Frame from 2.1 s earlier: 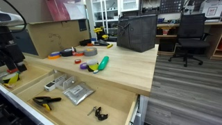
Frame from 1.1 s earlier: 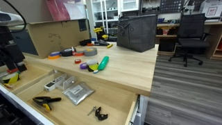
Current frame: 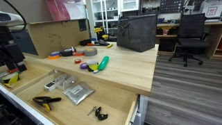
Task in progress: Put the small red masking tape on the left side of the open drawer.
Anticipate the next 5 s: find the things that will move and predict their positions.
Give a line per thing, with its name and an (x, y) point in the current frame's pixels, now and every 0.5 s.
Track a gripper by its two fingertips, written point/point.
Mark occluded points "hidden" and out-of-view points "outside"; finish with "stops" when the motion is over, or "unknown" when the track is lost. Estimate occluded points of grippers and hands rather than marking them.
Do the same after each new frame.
gripper: (24, 70)/(14, 69) (24, 70)/(14, 69) (24, 70)/(14, 69) (36, 54)/(26, 54) (58, 41)/(49, 43) (73, 43)/(66, 44) (78, 42)/(70, 43) (77, 44)/(70, 44) (77, 43)/(69, 43) (77, 50)/(69, 50) (78, 56)/(71, 55)

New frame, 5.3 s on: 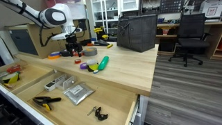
small red tape roll: (78, 61) (78, 61) (78, 61) (78, 61) (78, 61) (78, 61) (78, 61) (78, 61) (78, 61) (72, 57) (62, 55)
gripper: (80, 57)/(73, 57) (84, 56)/(77, 56) (87, 58)/(79, 58) (86, 57)/(78, 57) (83, 58)/(75, 57) (79, 58)/(72, 58) (82, 59)/(74, 59) (81, 62)/(73, 62) (83, 61)/(78, 61) (76, 56)/(71, 56) (66, 53)/(60, 54)

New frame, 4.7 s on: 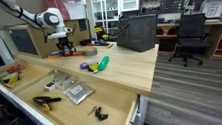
small red tape roll: (68, 54) (57, 55) (47, 57) (39, 58) (31, 65) (20, 70) (17, 71) (17, 71) (17, 74) (16, 79) (16, 80)
gripper: (71, 53)/(65, 54) (61, 55)/(55, 56) (49, 56)/(42, 58) (43, 57)/(37, 59) (34, 64)/(28, 67) (23, 69)/(16, 72) (19, 69)/(11, 73) (21, 68)/(13, 72) (20, 72)/(12, 75) (20, 78)/(12, 80) (21, 77)/(14, 80)

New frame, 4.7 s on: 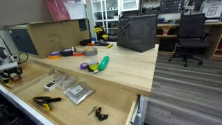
gripper: (21, 78)/(13, 80) (20, 78)/(12, 80) (19, 79)/(11, 81) (19, 80)/(11, 82) (19, 78)/(6, 82) (14, 73)/(0, 77) (18, 72)/(4, 74) (22, 69)/(8, 71) (28, 63)/(15, 65) (40, 56)/(30, 59) (48, 52)/(39, 54)

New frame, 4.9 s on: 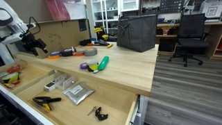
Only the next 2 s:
gripper: (47, 53)/(38, 55) (50, 52)/(42, 51) (46, 44)/(37, 42) (36, 35)/(26, 31) (24, 27)/(12, 24)

